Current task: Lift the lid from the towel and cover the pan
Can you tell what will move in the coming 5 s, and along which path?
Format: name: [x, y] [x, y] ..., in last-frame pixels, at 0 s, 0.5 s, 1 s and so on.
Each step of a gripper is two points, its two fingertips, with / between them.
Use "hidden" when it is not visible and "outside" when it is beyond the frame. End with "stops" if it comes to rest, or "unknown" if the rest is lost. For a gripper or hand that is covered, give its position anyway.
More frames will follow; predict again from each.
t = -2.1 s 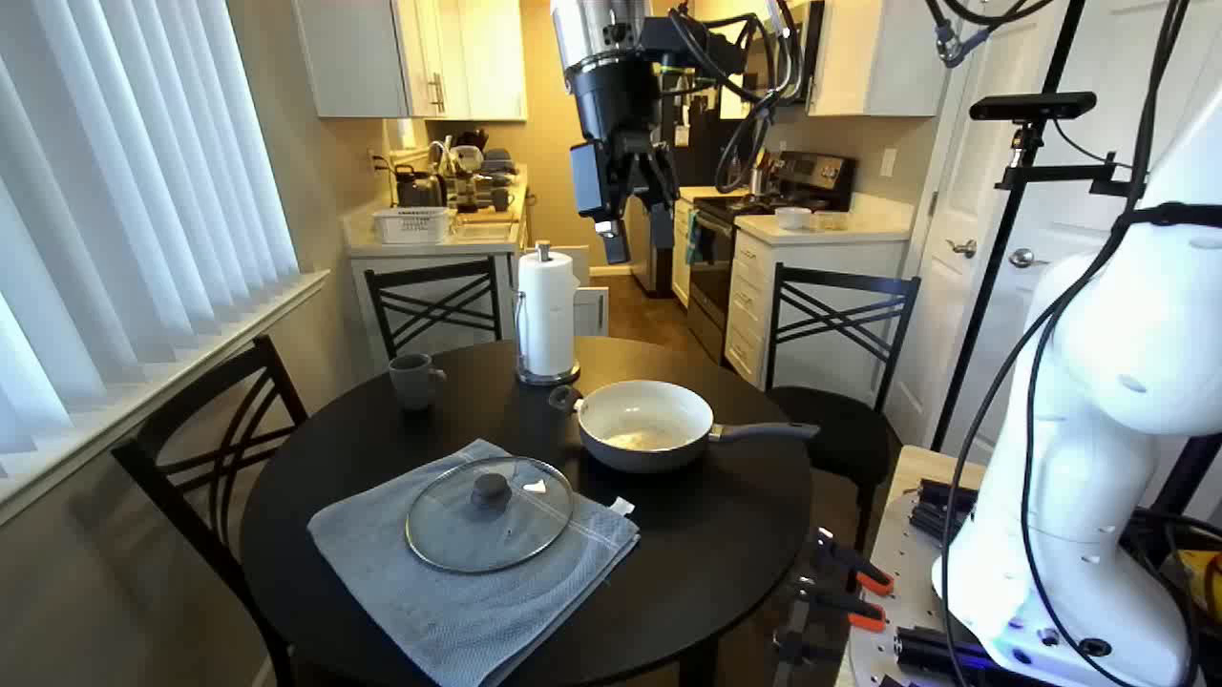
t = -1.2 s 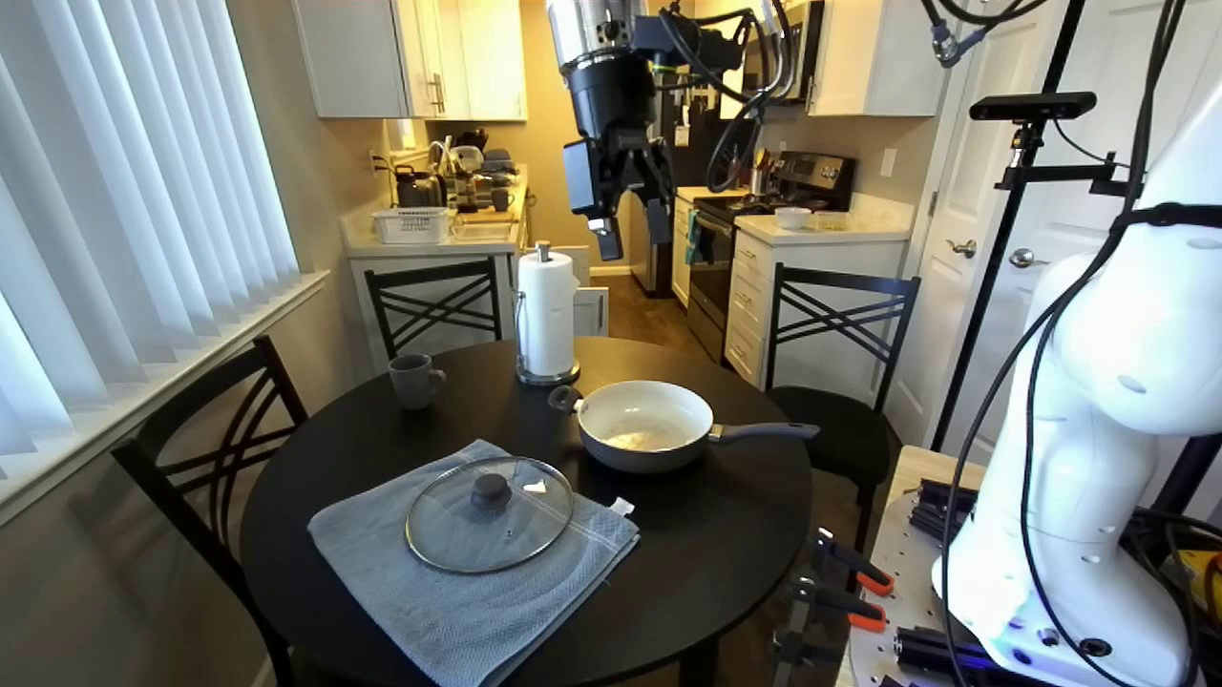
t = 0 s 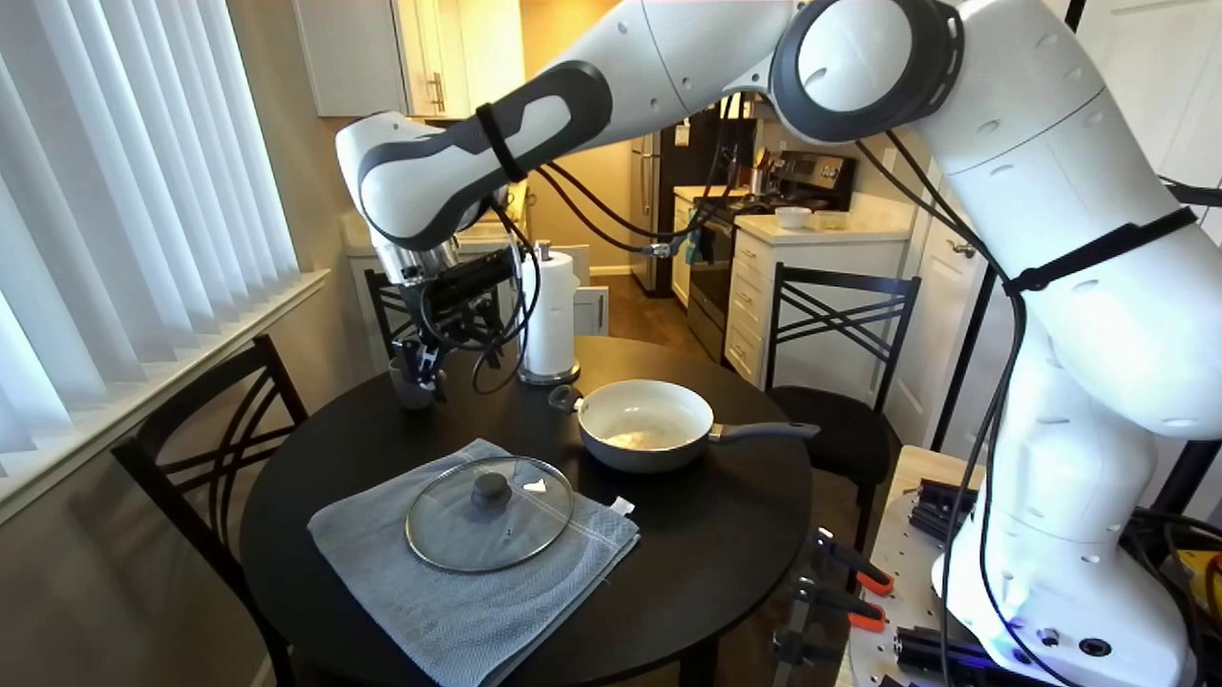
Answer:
gripper: [494, 368]/[445, 398] [506, 368]/[457, 395] [499, 395]/[449, 421] [491, 451]/[442, 472] [511, 473]/[463, 495] [516, 480]/[469, 503] [515, 477]/[468, 500] [514, 478]/[468, 500] [509, 486]/[481, 500] [509, 486]/[481, 500] [509, 474]/[467, 494]

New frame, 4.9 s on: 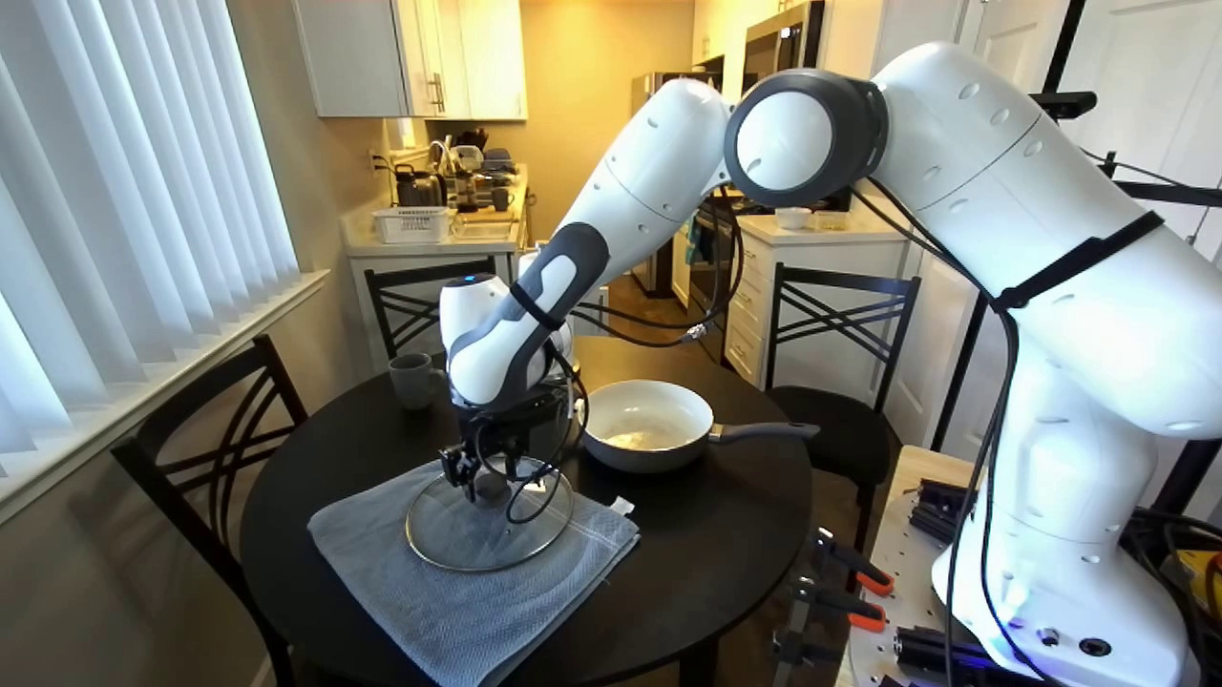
glass lid with gray knob: [489, 513] [489, 513] [489, 513] [489, 513] [490, 513] [491, 513] [491, 513] [491, 513] [491, 513] [498, 497] [505, 481]
gripper: [510, 480]/[473, 498] [505, 467]/[457, 488] [510, 475]/[464, 497] [502, 481]/[472, 495] [502, 480]/[474, 493] [523, 477]/[477, 499] [522, 478]/[478, 499] [519, 477]/[476, 497] [506, 483]/[477, 497] [506, 482]/[476, 494] [519, 457]/[488, 467]

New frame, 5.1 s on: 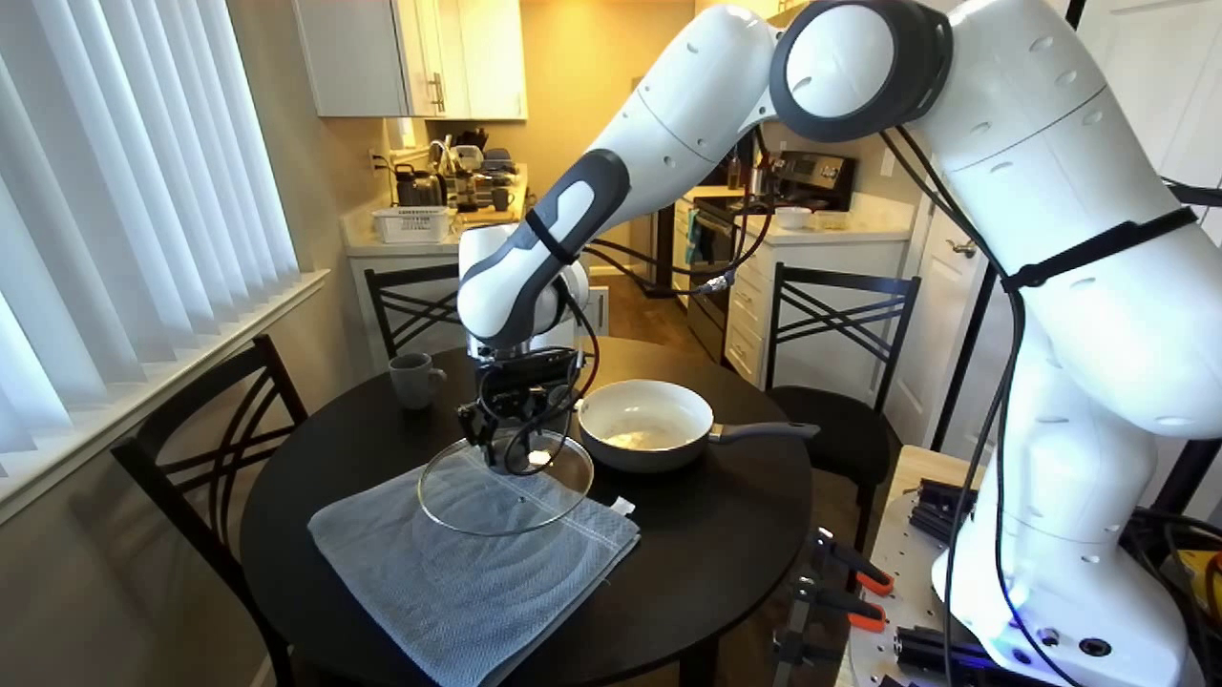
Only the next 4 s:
glass lid with gray knob: [506, 479] [553, 456] [590, 429] [618, 412] [632, 410] stops
gripper: [523, 453]/[492, 463] [571, 428]/[541, 433] [609, 410]/[580, 412] [637, 392]/[609, 391] [649, 393]/[622, 393] [655, 393]/[628, 392] [659, 397]/[632, 396] [648, 397]/[621, 395] [651, 395]/[615, 393]

